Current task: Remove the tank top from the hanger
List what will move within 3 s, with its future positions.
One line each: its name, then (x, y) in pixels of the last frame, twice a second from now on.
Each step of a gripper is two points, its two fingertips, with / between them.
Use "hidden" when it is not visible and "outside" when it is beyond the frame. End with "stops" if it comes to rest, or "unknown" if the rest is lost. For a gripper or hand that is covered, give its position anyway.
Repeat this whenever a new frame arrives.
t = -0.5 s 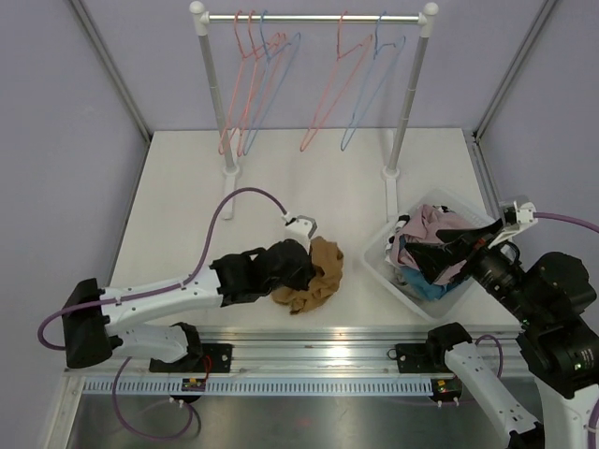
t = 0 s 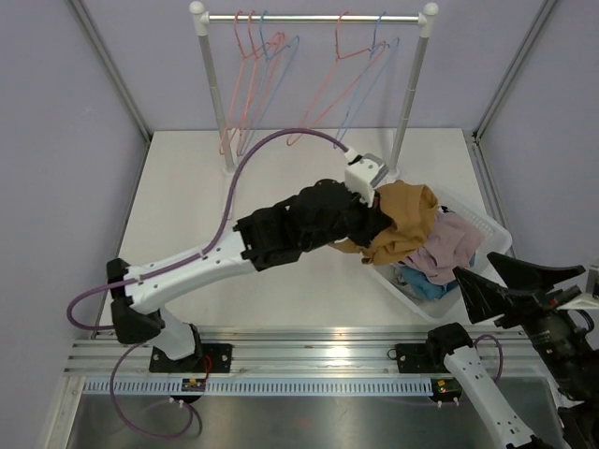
brown tank top: (394, 223) (423, 240) (446, 253) (438, 250) stops
robot's left gripper: (387, 219)/(388, 220) (443, 241)/(444, 242) (438, 249)/(452, 257) (416, 203)/(446, 216) (273, 168)/(313, 171) (138, 225)/(180, 214) (113, 266)/(156, 256)
robot's right gripper: (459, 264)/(491, 250) (473, 294)/(503, 274) (464, 299)/(493, 281) (454, 272)/(488, 263) (437, 233)/(479, 236) (437, 227)/(479, 230) (437, 236)/(478, 238)

